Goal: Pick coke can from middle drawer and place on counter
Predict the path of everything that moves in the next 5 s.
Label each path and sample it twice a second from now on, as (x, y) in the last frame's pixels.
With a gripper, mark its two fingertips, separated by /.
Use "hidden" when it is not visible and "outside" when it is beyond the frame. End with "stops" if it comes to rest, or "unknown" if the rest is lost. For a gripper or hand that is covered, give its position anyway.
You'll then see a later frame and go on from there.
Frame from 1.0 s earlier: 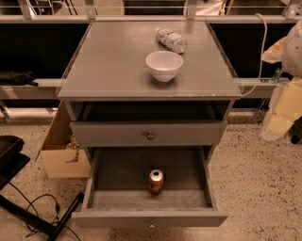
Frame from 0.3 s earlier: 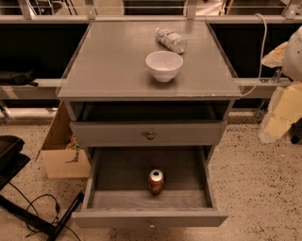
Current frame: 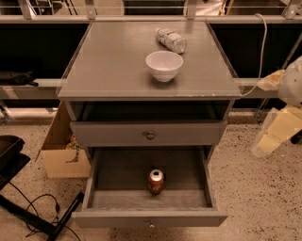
white gripper with yellow fingers: (255, 154)/(257, 84) (234, 172)/(239, 113) (216, 180)/(222, 129) (211, 185)/(218, 135) (206, 190)/(214, 141) (198, 194)/(206, 148) (186, 196)/(193, 154) (177, 195)/(183, 155) (166, 196)/(172, 155) (158, 196)/(164, 161) (149, 188)/(155, 169)

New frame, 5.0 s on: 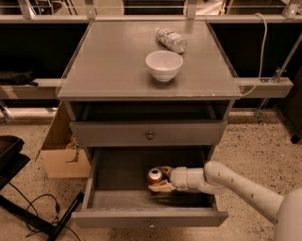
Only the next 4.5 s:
red coke can: (155, 181) (152, 175) (150, 168) (144, 147) (131, 95) (112, 52) (105, 47) (105, 53) stops
white gripper with yellow fingers: (149, 188)/(155, 169) (147, 182)/(152, 161) (144, 177)/(149, 153) (137, 156)/(142, 129) (122, 105)/(129, 74) (101, 58)/(112, 32) (93, 49)/(104, 31) (93, 54)/(103, 40) stops

